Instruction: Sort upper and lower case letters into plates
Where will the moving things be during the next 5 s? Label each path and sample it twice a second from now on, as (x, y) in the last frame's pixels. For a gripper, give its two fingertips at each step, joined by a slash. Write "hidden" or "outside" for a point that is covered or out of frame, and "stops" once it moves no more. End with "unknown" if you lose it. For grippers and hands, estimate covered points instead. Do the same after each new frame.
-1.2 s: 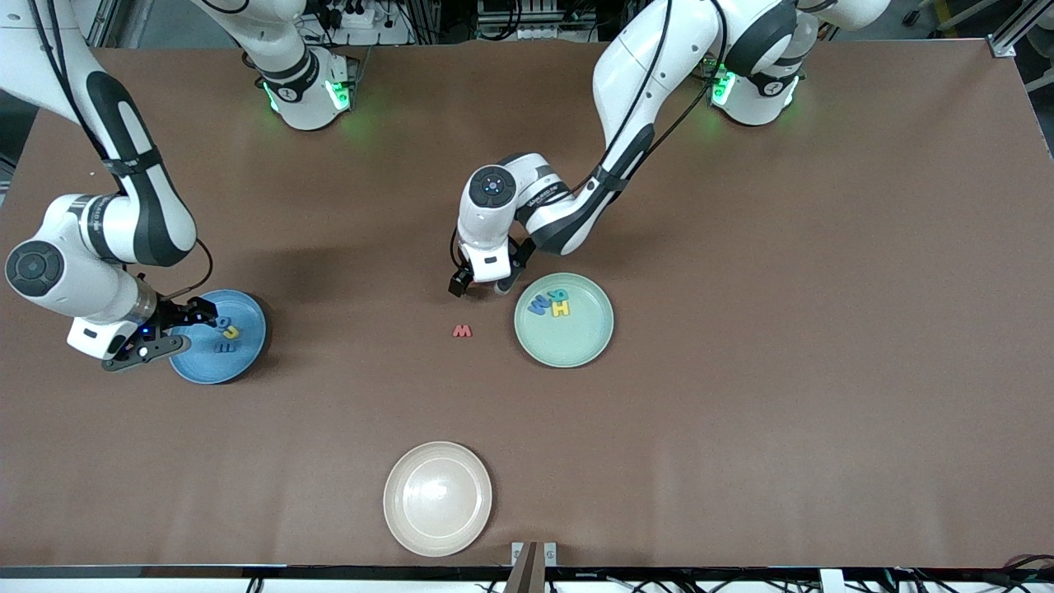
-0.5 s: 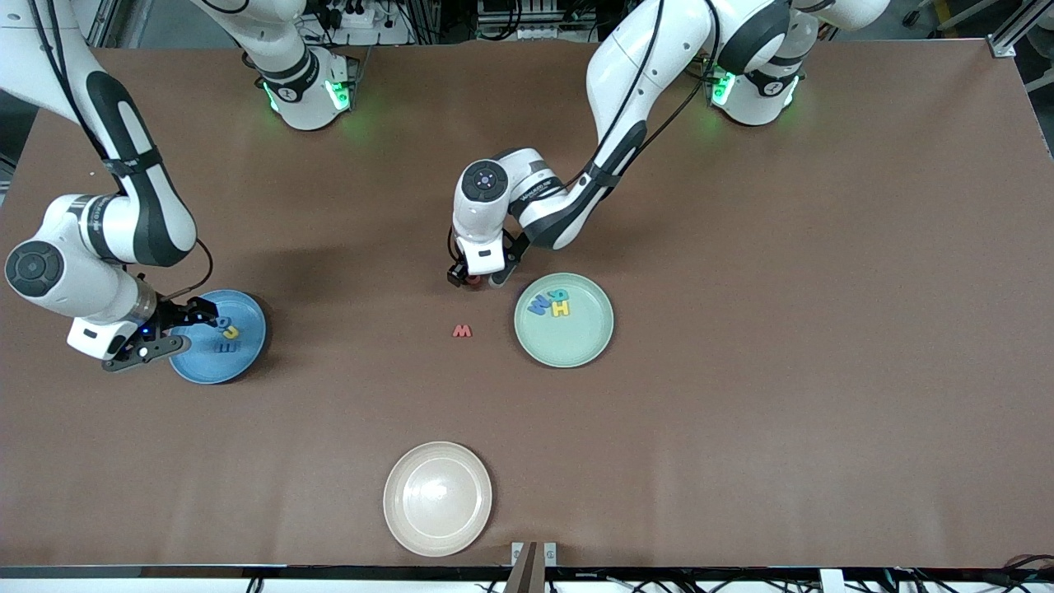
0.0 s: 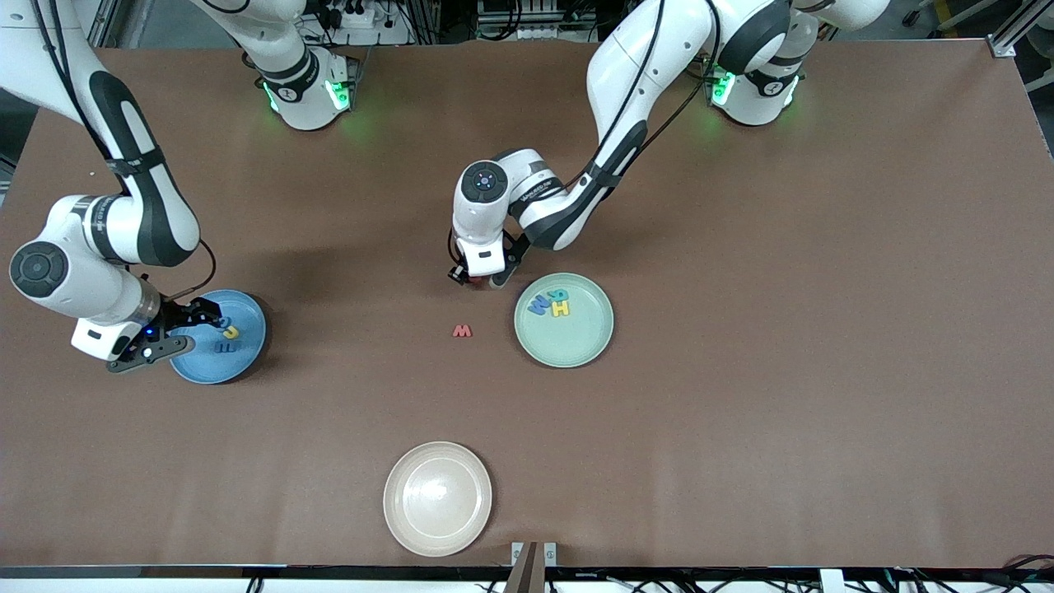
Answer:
red letter Q: (474, 278) hidden hidden hidden hidden hidden hidden hidden hidden hidden (586, 311)
robot's left gripper: (463, 280)/(475, 262) (466, 285)/(478, 267) (468, 284)/(476, 271) (480, 290)/(489, 276) (501, 297)/(511, 282) (562, 319)/(574, 306) (558, 318)/(582, 299) (553, 322)/(587, 294) (561, 321)/(596, 296) (573, 321)/(612, 300) (624, 324)/(671, 310)
robot's right gripper: (169, 340)/(215, 324) (179, 345)/(224, 327) (191, 347)/(235, 329) (211, 348)/(256, 331) (261, 362)/(301, 333) (369, 356)/(394, 314) (431, 359)/(436, 316) (465, 343)/(468, 301) (456, 345)/(465, 305) (450, 350)/(459, 310) (449, 360)/(457, 320)

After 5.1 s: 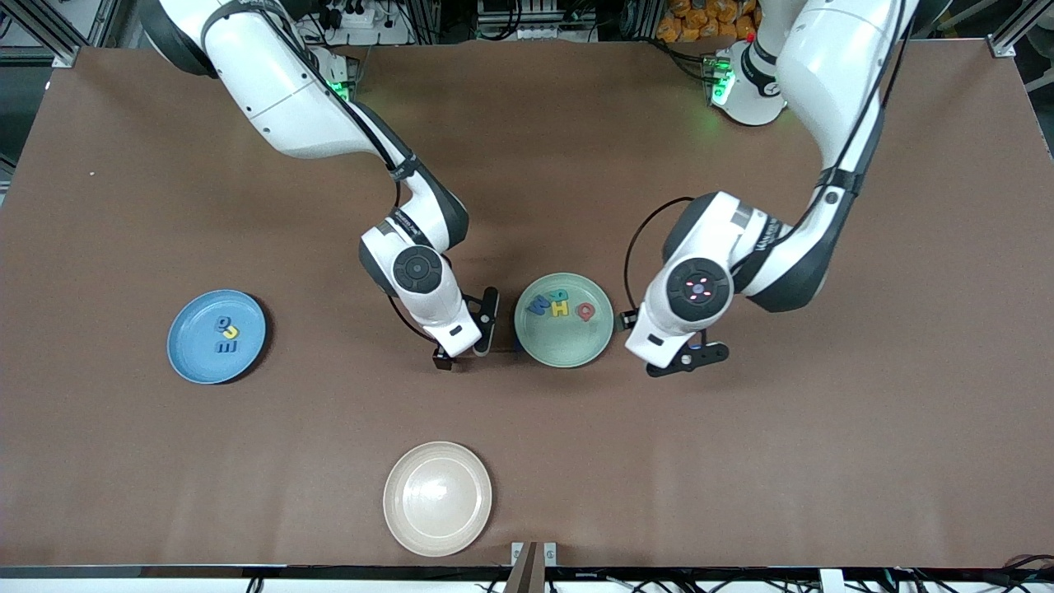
robot's left gripper: (632, 324)/(680, 310) (709, 330)/(762, 321) (786, 333)/(846, 332) (802, 318)/(865, 317) (824, 299)/(891, 296) (835, 264)/(904, 260) (840, 257)/(909, 252) (882, 241)/(953, 239) (869, 239)/(939, 239) stops
robot's right gripper: (450, 360)/(459, 320) (453, 359)/(461, 319) (455, 359)/(462, 319) (458, 357)/(464, 323) (463, 349)/(464, 337) (456, 353)/(457, 341) (326, 376)/(333, 363) (198, 354)/(209, 345) (182, 338)/(202, 322) (146, 339)/(188, 312) (121, 306)/(175, 291)

